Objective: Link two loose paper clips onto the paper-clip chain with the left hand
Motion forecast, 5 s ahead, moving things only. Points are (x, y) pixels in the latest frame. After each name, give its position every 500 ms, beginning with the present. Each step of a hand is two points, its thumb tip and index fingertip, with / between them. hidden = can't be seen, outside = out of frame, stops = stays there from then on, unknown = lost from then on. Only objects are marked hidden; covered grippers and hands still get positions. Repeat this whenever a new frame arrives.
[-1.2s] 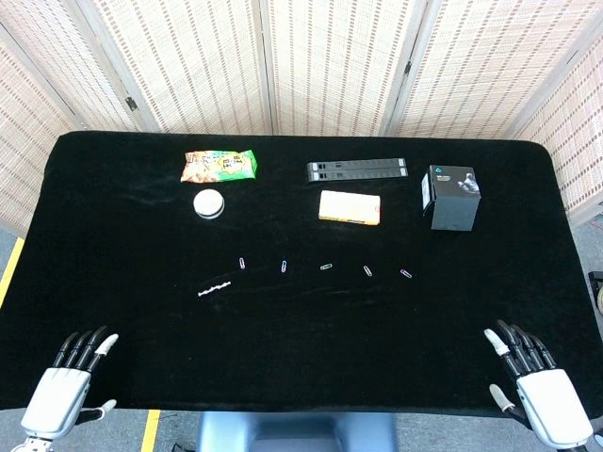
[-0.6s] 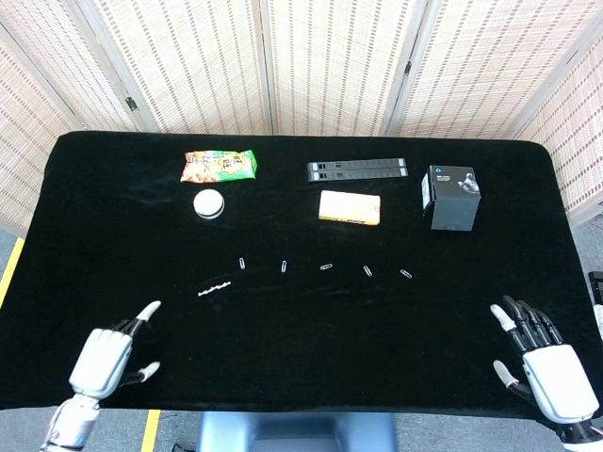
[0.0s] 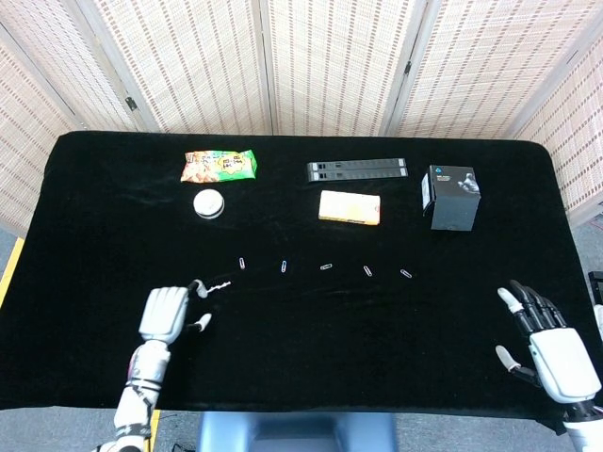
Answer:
silver beaded chain: (214, 288) (214, 288) (214, 288) (214, 288) (214, 287) (218, 280) (238, 271) (254, 263) (269, 262) (293, 267) (300, 266)
left robot hand: (209, 315)/(204, 294) (218, 297)/(216, 280) (217, 289)/(214, 276) (219, 292)/(217, 279) (218, 290)/(216, 281) (221, 282)/(220, 275) (242, 273)/(241, 266) (258, 265)/(257, 258) (273, 264)/(272, 258) (296, 269)/(296, 263) (303, 268)/(303, 262)
right robot hand: (497, 347)/(499, 290) (510, 344)/(515, 286) (513, 341)/(519, 283) (513, 341)/(518, 282) (513, 340)/(519, 282) (511, 340)/(518, 281) (522, 342)/(531, 282) (533, 342)/(545, 283) (540, 343)/(553, 284) (552, 349)/(568, 289) (569, 353)/(589, 298)

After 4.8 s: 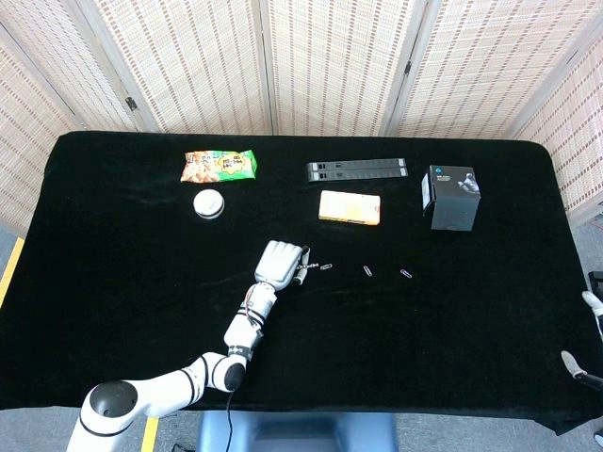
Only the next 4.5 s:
silver beaded chain: (301, 267) (298, 265) (300, 276) (301, 298) (304, 320) stops
left robot hand: (304, 269)/(304, 263) (301, 266)/(301, 261) (303, 278)/(303, 271) (304, 301)/(304, 293) (307, 323)/(307, 316) (305, 329)/(308, 310) (297, 330)/(309, 276) (269, 315)/(281, 258) (168, 323)/(169, 262) (113, 346)/(103, 286)
right robot hand: (563, 353)/(584, 293) (577, 353)/(596, 306) (567, 356)/(589, 297) (559, 366)/(578, 304) (564, 378)/(582, 315) (561, 376)/(579, 314) (558, 372)/(576, 310) (551, 367)/(565, 305) (517, 361)/(521, 301) (504, 356)/(505, 298)

